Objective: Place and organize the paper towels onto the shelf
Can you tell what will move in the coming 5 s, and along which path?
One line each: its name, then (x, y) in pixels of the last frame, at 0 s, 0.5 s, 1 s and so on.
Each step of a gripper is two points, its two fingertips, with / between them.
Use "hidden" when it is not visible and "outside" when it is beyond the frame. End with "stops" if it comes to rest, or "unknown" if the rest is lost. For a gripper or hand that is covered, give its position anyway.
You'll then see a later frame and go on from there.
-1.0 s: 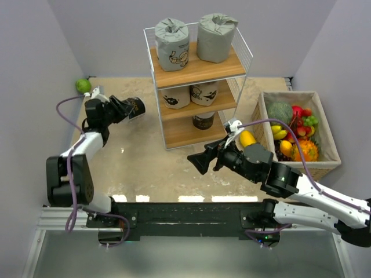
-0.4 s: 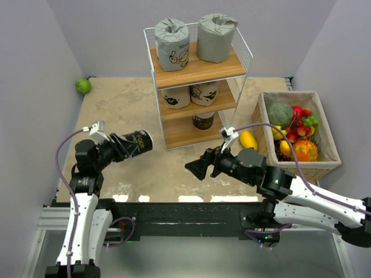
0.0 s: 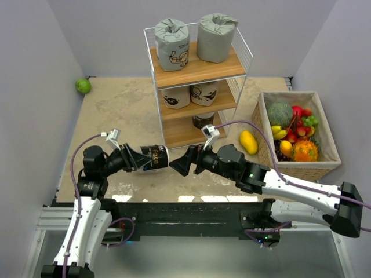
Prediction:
black-wrapped paper roll: (154, 158) (160, 158) (161, 159) (162, 159) (162, 159) (163, 158) (163, 158) (169, 154) (185, 140) stops
robot's left gripper: (147, 158)/(152, 158) (154, 158)/(156, 159) (155, 158)/(156, 160) (156, 160)/(155, 161) (156, 159)/(155, 160) (156, 158)/(155, 159) (156, 159)/(156, 160) (157, 158)/(157, 160) (146, 142)/(155, 142) (120, 141)/(137, 137) (114, 141)/(132, 136)
robot's right gripper: (170, 163)/(184, 157) (168, 160)/(177, 157) (166, 159)/(173, 156) (170, 160)/(175, 156) (170, 160)/(175, 155) (172, 163)/(178, 159) (169, 163)/(172, 160) (171, 164)/(173, 161) (189, 149)/(193, 144) (192, 150)/(193, 144) (189, 149)/(188, 144)

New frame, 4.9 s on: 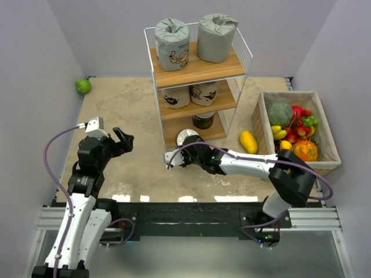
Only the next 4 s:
black-wrapped paper roll: (187, 142) (185, 140) (185, 136) (185, 130) (183, 125) (181, 124) stops
robot's left gripper: (114, 141)/(132, 136) (113, 141)/(132, 136) (113, 141)/(131, 136) (113, 141)/(131, 136) (114, 142)/(132, 137) (114, 143)/(132, 138) (114, 143)/(132, 138) (122, 136)/(140, 137) (145, 141)/(158, 151)
robot's right gripper: (189, 149)/(188, 144) (187, 146)/(186, 141) (187, 144)/(186, 139) (187, 139)/(186, 133) (186, 132)/(185, 127) (184, 131)/(181, 121) (185, 129)/(184, 113) (177, 157)/(184, 135) (194, 157)/(212, 147)

